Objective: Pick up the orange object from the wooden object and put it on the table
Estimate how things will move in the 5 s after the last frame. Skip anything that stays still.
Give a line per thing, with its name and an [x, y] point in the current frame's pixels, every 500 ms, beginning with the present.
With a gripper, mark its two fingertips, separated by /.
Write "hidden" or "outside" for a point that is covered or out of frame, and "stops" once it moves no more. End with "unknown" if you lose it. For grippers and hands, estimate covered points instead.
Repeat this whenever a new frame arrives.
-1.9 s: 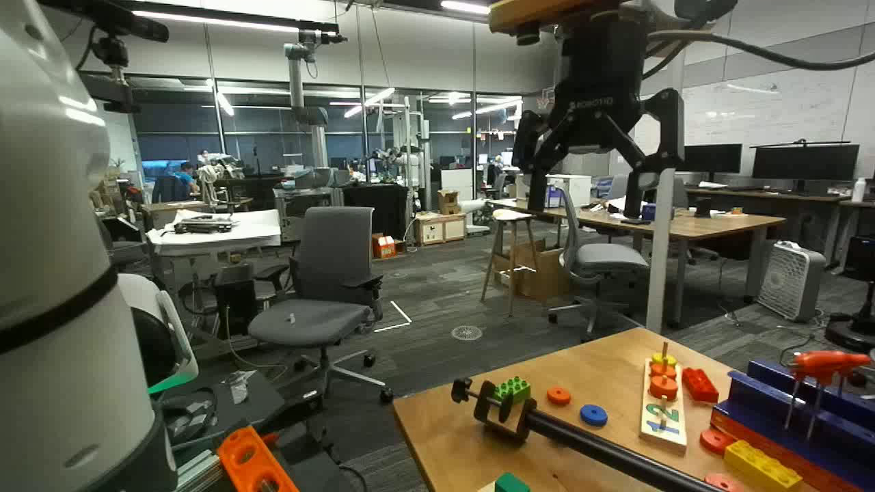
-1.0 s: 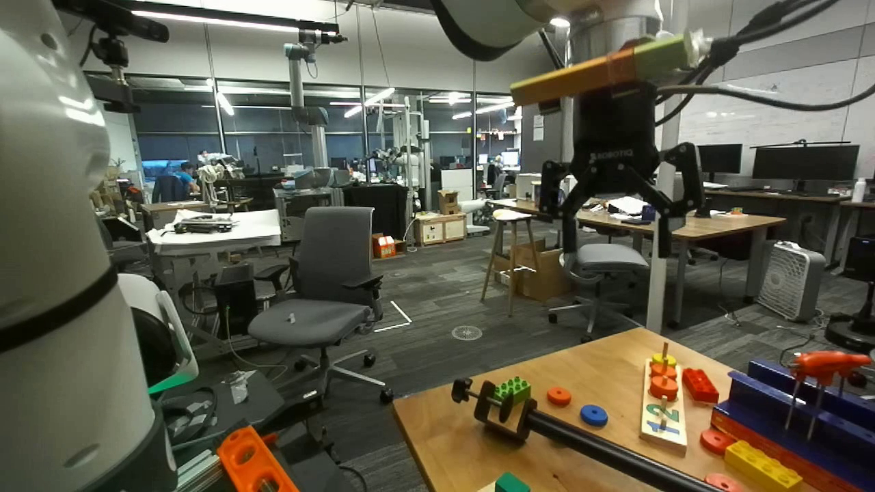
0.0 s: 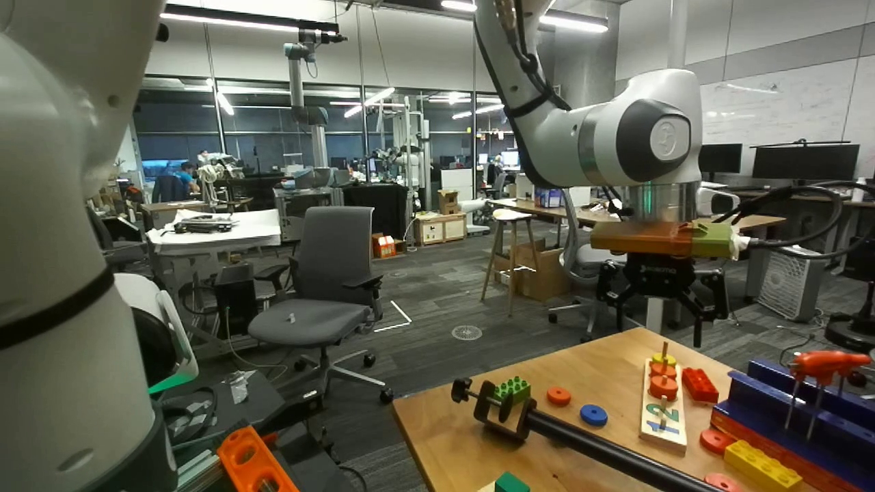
gripper: [696, 345]/[625, 332] [707, 358]/[639, 344] [720, 382]/[651, 365] [719, 387]/[652, 367] [711, 385]/[646, 365] [691, 391]/[630, 370] [688, 395]/[627, 374] [684, 392]/[624, 372] [692, 387]/[631, 372] [701, 387]/[639, 374] [704, 390]/[642, 377]

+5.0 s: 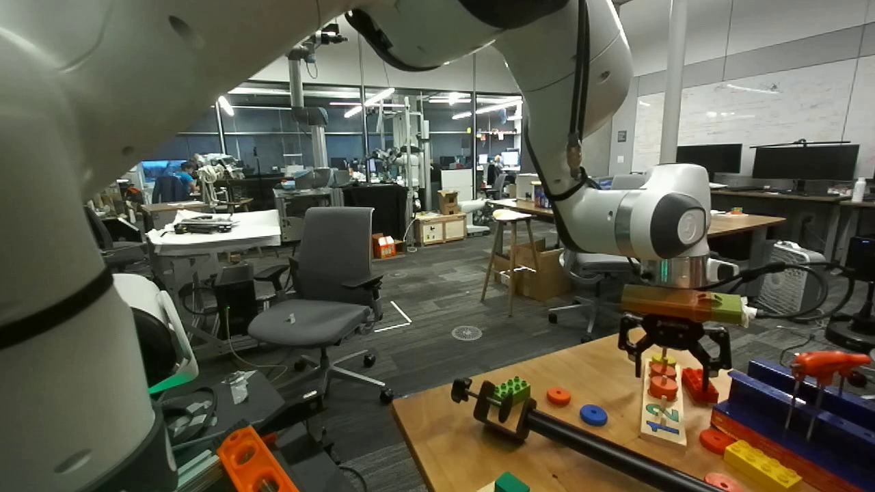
orange ring stack: [663, 388] [667, 389] [662, 374] [650, 352] [589, 348] [578, 366] [572, 378] stops
gripper: [704, 390]/[642, 377] [686, 393]/[657, 387] [682, 386]/[654, 380] [669, 354]/[642, 350] [604, 353]/[582, 346] [588, 370]/[565, 363] [585, 383]/[562, 376] [590, 386]/[558, 376] [606, 375]/[554, 362] [604, 295]/[552, 290] [611, 213]/[556, 215]

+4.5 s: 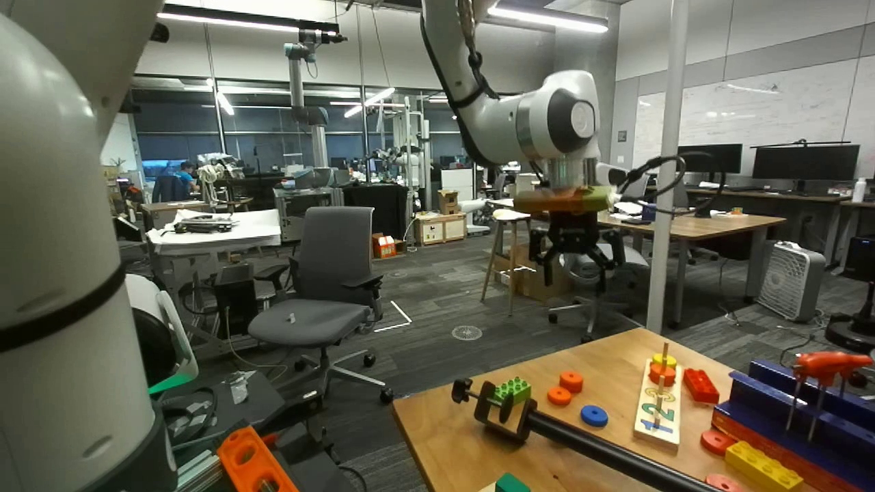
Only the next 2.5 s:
gripper: [604, 290]/[553, 285] [611, 208]/[556, 211] [607, 176]/[549, 182] [553, 190]/[496, 188] [528, 183]/[469, 179] [526, 183]/[467, 179]

